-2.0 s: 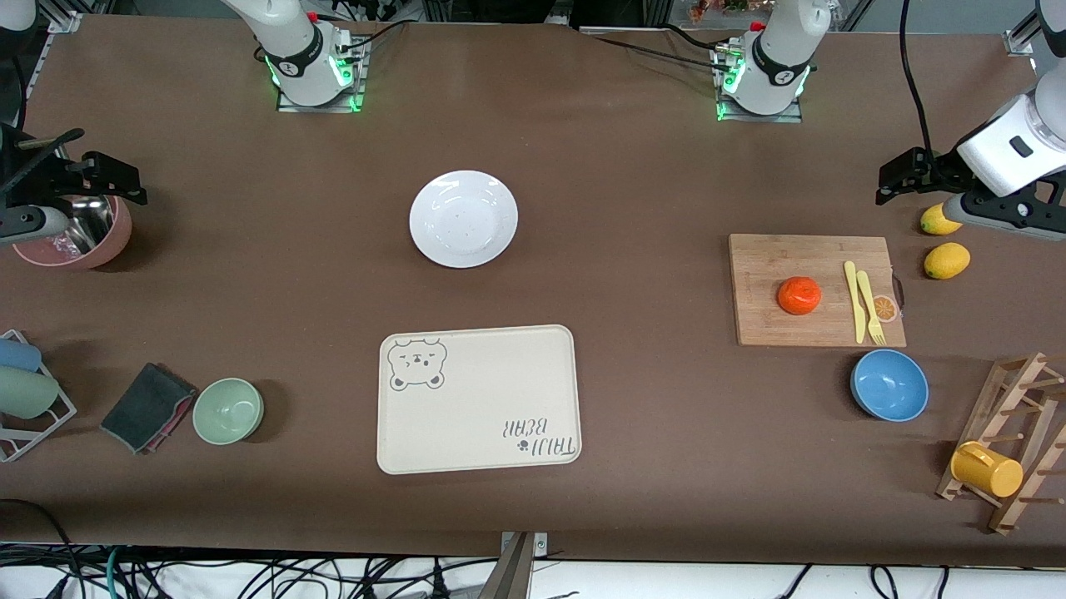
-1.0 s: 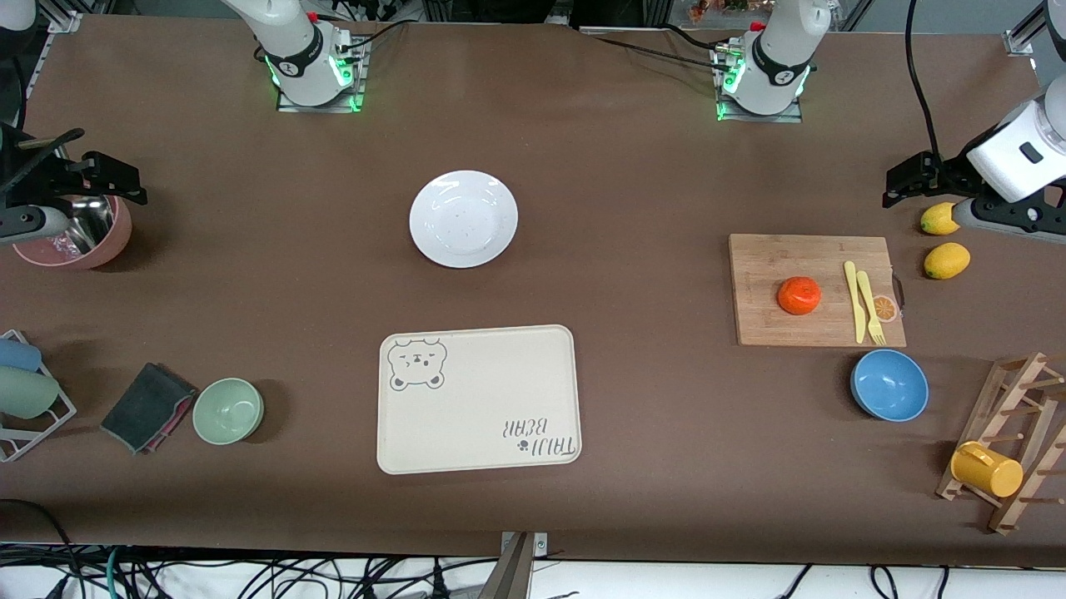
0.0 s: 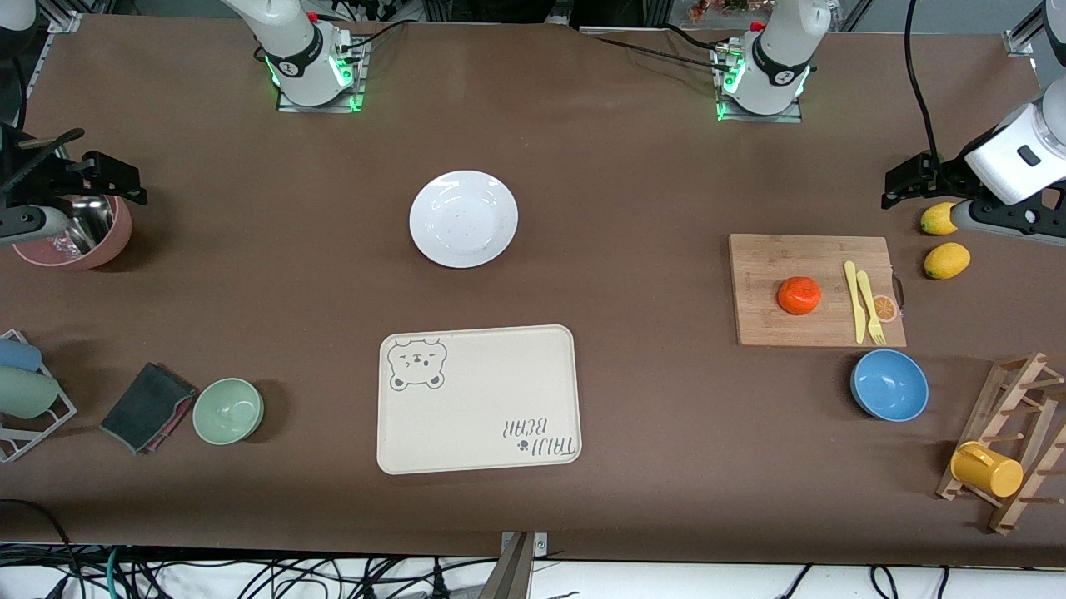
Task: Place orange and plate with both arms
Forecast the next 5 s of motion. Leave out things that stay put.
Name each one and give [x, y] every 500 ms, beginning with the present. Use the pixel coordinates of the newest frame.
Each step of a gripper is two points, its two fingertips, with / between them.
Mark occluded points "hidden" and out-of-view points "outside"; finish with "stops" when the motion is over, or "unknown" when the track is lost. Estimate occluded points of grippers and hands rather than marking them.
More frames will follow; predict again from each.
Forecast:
orange: [799, 296] [799, 296] [799, 296] [799, 296] [799, 296] [799, 296] [799, 296] [786, 295] [774, 293] hidden hidden
robot's left gripper: [886, 203]/[948, 215] [885, 203]/[948, 215] [885, 203]/[948, 215] [882, 207]/[945, 219] [864, 230]/[923, 241] [820, 280]/[871, 290] [793, 291]/[839, 299] [779, 301]/[821, 308] [777, 303]/[806, 308] [674, 293]/[706, 291] [523, 237]/[553, 230]

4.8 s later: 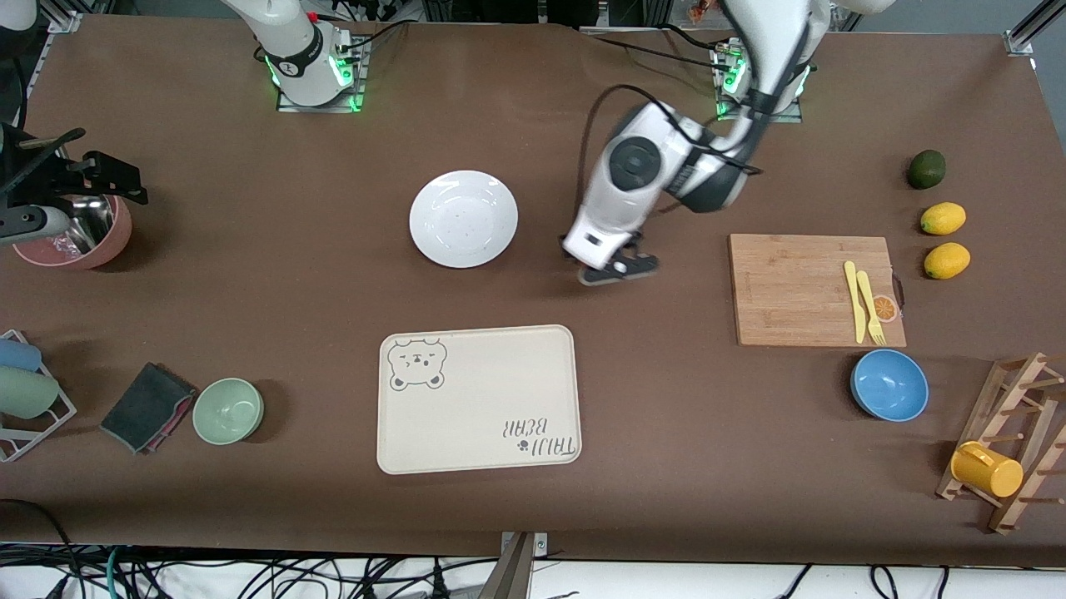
robot's left gripper: [571, 256]/[602, 250] [475, 227]/[503, 221] [449, 226]/[484, 219] [468, 243]/[510, 230] [566, 289]/[612, 270] [708, 323]/[758, 315] [821, 321]/[874, 329] [887, 238]/[952, 253] [888, 223]/[952, 241] stops
robot's right gripper: [75, 210]/[141, 198] [73, 211]/[140, 198] [70, 214]/[137, 202] [65, 214]/[133, 201] [105, 238]/[164, 224] [154, 250]/[203, 231] [265, 278]/[296, 265] [322, 268]/[340, 253] [380, 270]/[397, 257] [412, 264]/[429, 253] [413, 258]/[429, 248]

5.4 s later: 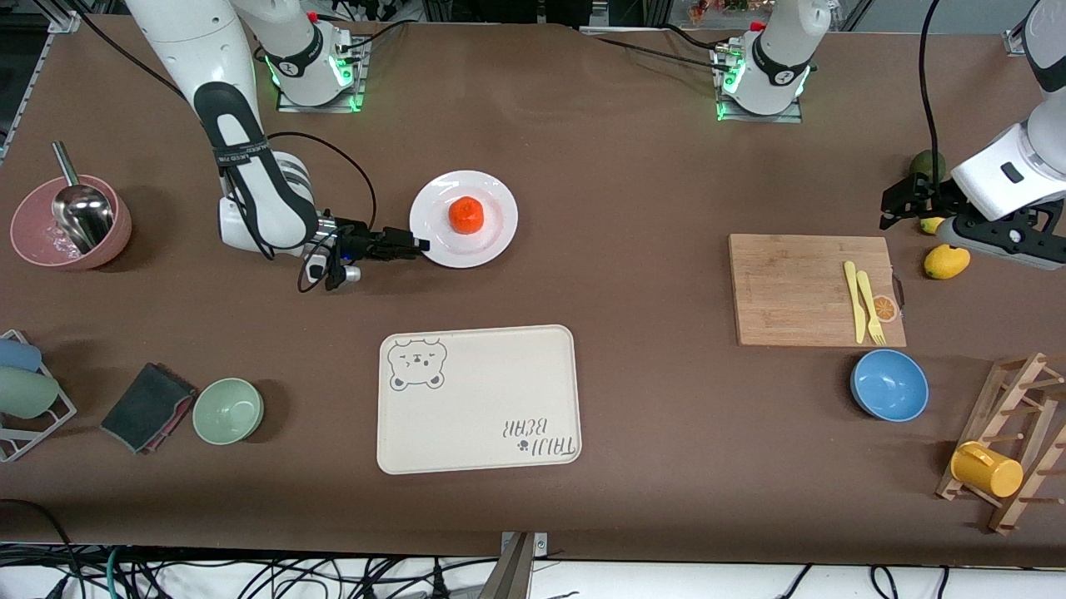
orange: [466, 215] [467, 215] [469, 215] [473, 220] [481, 232] [489, 231] [489, 230] [489, 270] [487, 333] [485, 388] [484, 392]
white plate: [463, 218] [463, 218] [466, 218] [468, 220] [469, 221] [469, 223] [466, 231] [465, 269] [463, 330] [461, 383] [461, 388]
robot's right gripper: [417, 253]/[429, 246] [425, 247]/[436, 241] [428, 244]/[433, 241] [429, 242]/[432, 241] [430, 242]/[432, 241] [430, 244]/[431, 243] [426, 251]/[427, 250] [418, 285]/[419, 285] [401, 357]/[402, 357] [415, 399]/[416, 399] [417, 405]/[418, 405]

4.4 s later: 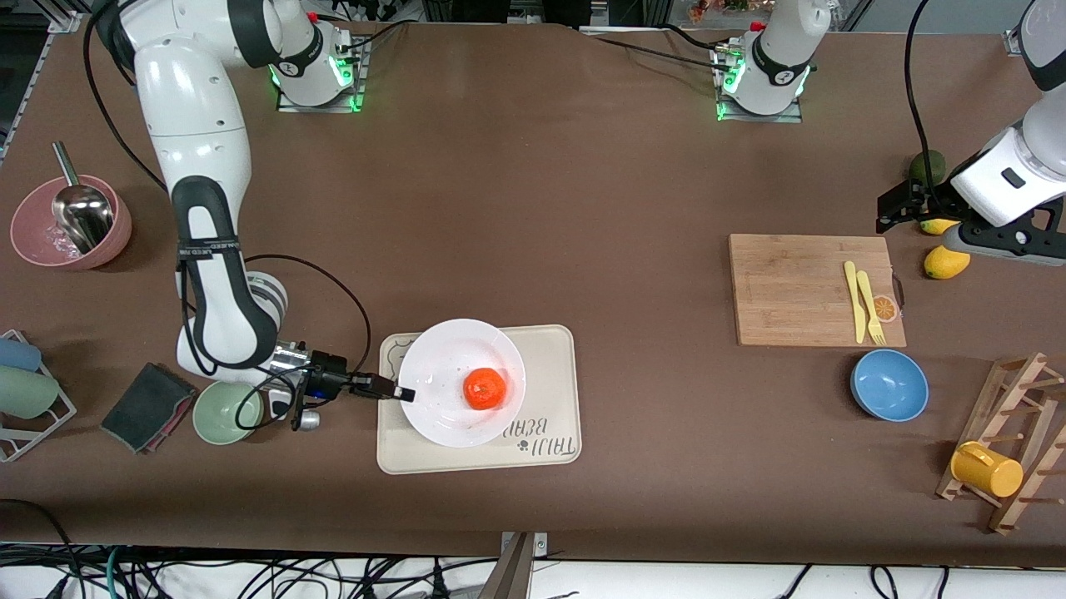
robot's right gripper: [414, 397]/[415, 397] [417, 405]/[418, 405] [412, 410]/[416, 408] [381, 419]/[397, 405] [301, 386]/[319, 367] [223, 338]/[265, 321] [169, 269]/[232, 258] [165, 259]/[226, 248] [104, 204]/[167, 195] [104, 206]/[167, 199] [72, 207]/[139, 202]

